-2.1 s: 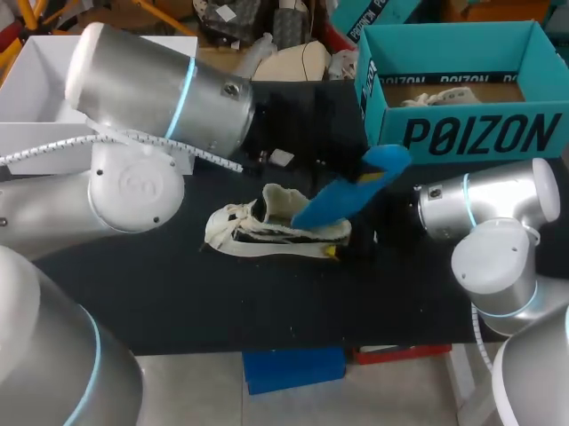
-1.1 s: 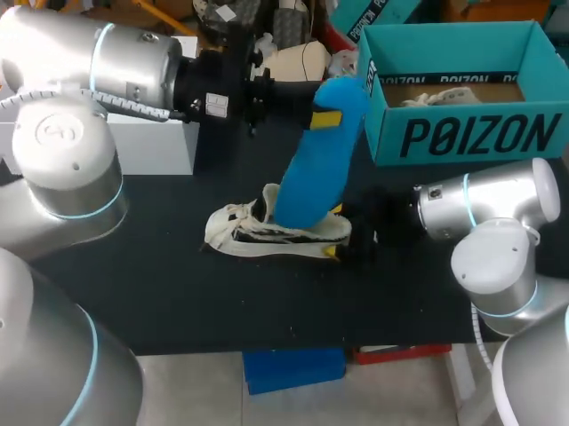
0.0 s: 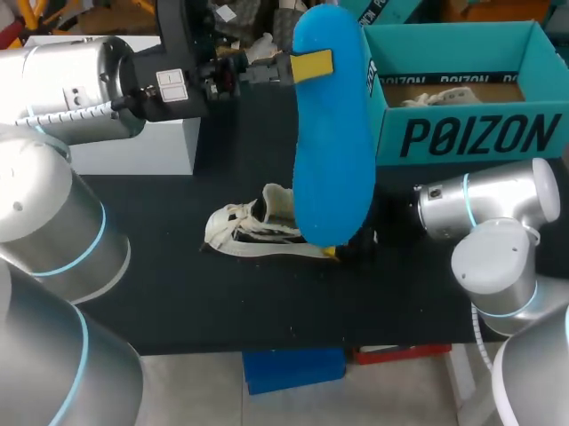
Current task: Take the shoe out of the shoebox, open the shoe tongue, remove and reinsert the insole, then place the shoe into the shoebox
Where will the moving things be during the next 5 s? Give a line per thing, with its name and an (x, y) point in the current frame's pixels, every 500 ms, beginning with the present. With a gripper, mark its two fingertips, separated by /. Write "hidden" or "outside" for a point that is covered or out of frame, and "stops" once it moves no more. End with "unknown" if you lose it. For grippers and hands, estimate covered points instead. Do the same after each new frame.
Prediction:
robot's right gripper: (321, 251)/(326, 222) (324, 257)/(328, 224) (335, 251)/(339, 217) (332, 251)/(336, 215) (329, 248)/(332, 213) (329, 251)/(331, 215) (326, 249)/(327, 214) (327, 245)/(328, 210) (335, 244)/(337, 209) (336, 249)/(336, 213) (335, 249)/(335, 214)

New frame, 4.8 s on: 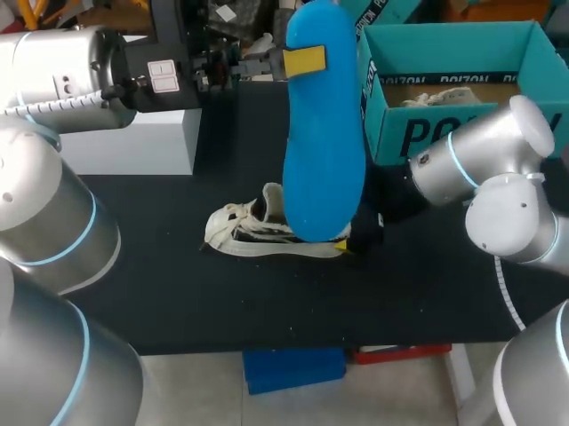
black and white sneaker: (277, 226) (277, 226) (277, 226) (277, 226) (277, 226) (277, 225) (277, 225) (280, 221) (288, 205) (298, 185) (302, 187)
robot's right gripper: (335, 248)/(335, 213) (335, 246)/(336, 211) (342, 235)/(340, 199) (327, 220)/(325, 187) (308, 217)/(307, 191) (297, 219)/(298, 198) (293, 215)/(293, 212) (294, 214)/(294, 214) (301, 192)/(302, 192) (317, 174)/(317, 174) (321, 188)/(322, 187)

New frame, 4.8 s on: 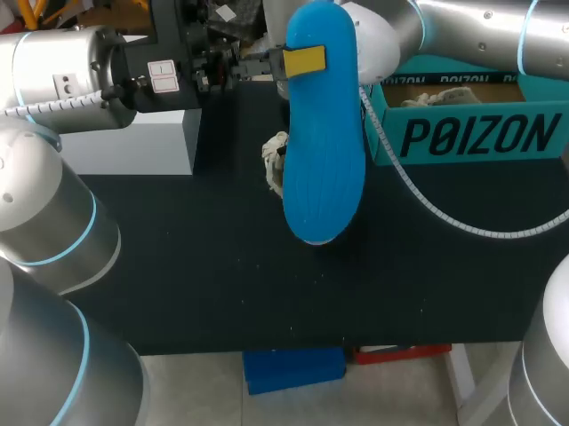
robot's right gripper: (318, 184)/(319, 183) (324, 191)/(324, 191) (326, 196)/(327, 196) (314, 194)/(315, 194) (309, 196)/(309, 196) (295, 189)/(326, 190) (292, 171)/(333, 178) (300, 173)/(338, 183) (299, 164)/(334, 183) (311, 143)/(334, 170) (325, 140)/(335, 171)

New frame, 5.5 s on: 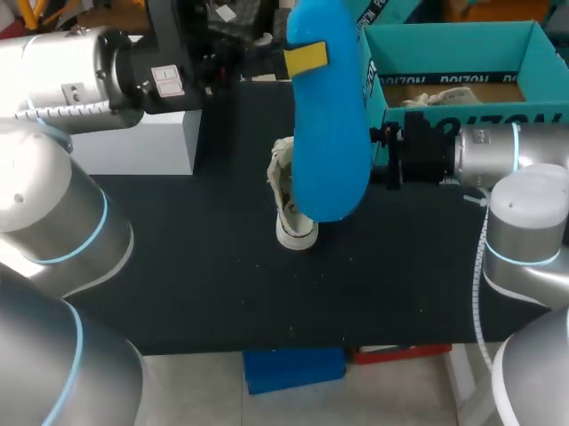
blue and white insole: (330, 110) (344, 119) (342, 116) (335, 144) (328, 172) (325, 194) (323, 214) (318, 231) (302, 238) (297, 230) (301, 210)
robot's left gripper: (327, 51)/(327, 53) (348, 88)/(348, 92) (347, 83)/(347, 87) (359, 137)/(359, 143) (337, 189)/(336, 194) (335, 188)/(334, 193) (342, 234)/(341, 238) (315, 267)/(314, 270) (297, 278)/(297, 281) (296, 271)/(296, 273) (297, 247)/(296, 249)

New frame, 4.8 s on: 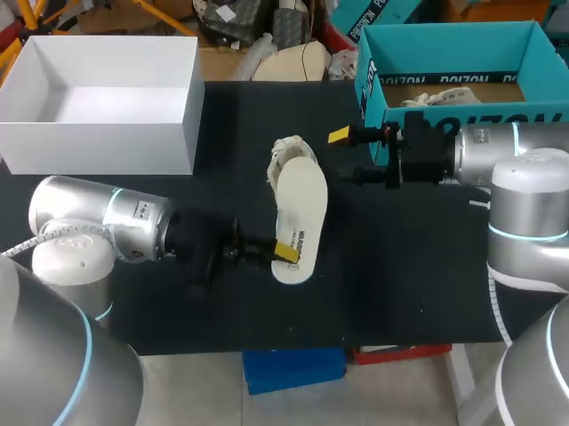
blue and white insole: (300, 219) (303, 195) (303, 194) (304, 192) (304, 191) (302, 192) stops
robot's left gripper: (296, 260)/(296, 262) (300, 235)/(299, 237) (302, 230)/(301, 231) (302, 230)/(301, 231) (302, 229)/(301, 231) (301, 230)/(301, 231) (301, 230)/(301, 232) (301, 230)/(301, 232) (301, 230)/(301, 232) (301, 230)/(301, 232) (287, 223)/(282, 237)
robot's right gripper: (328, 141)/(334, 171) (328, 141)/(334, 172) (328, 141)/(334, 172) (322, 157)/(326, 188) (303, 175)/(307, 190) (300, 180)/(300, 182) stops

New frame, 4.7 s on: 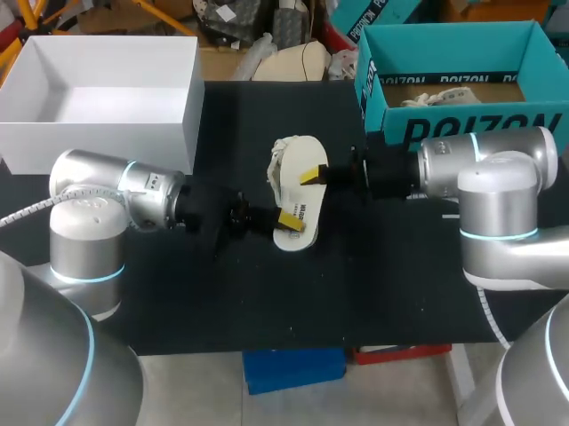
robot's left gripper: (301, 228)/(300, 233) (274, 214)/(262, 235) (270, 203)/(241, 216) (277, 214)/(236, 219) (295, 194)/(249, 206) (297, 198)/(245, 205) (314, 203)/(262, 206) (323, 190)/(271, 193) (323, 156)/(274, 161) (334, 129)/(287, 133) (336, 123)/(289, 126)

